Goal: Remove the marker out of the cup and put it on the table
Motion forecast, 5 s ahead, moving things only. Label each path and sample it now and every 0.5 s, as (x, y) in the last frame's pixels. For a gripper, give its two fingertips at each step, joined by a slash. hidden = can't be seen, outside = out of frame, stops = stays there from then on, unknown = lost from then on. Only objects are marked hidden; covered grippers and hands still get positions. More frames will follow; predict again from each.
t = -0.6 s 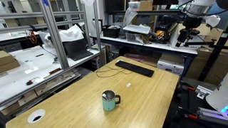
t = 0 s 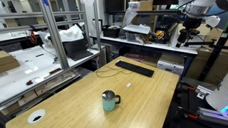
gripper: (182, 42)/(177, 46) (178, 44)/(175, 48) (162, 49)/(161, 55) (147, 53)/(148, 60) (138, 64)/(141, 71) (135, 67)/(139, 74) (135, 67)/(139, 74) (135, 67)/(139, 74) (135, 67)/(139, 74) (131, 69)/(134, 77) (121, 75)/(121, 84)

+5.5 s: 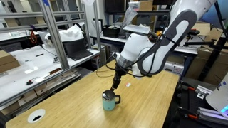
black and white marker: (108, 100) (108, 100) (108, 100) (108, 100) (108, 100) (107, 101) (105, 98) (103, 84) (119, 76) (128, 93) (129, 101)
gripper: (114, 81)/(112, 89) (110, 84)/(108, 91) (109, 89)/(107, 94) (108, 93)/(107, 98) (107, 94)/(106, 97) (105, 97)/(104, 99) (103, 94)/(102, 96) (99, 78)/(99, 80) (115, 71)/(114, 72) (126, 89)/(125, 90) (125, 95)/(123, 97)

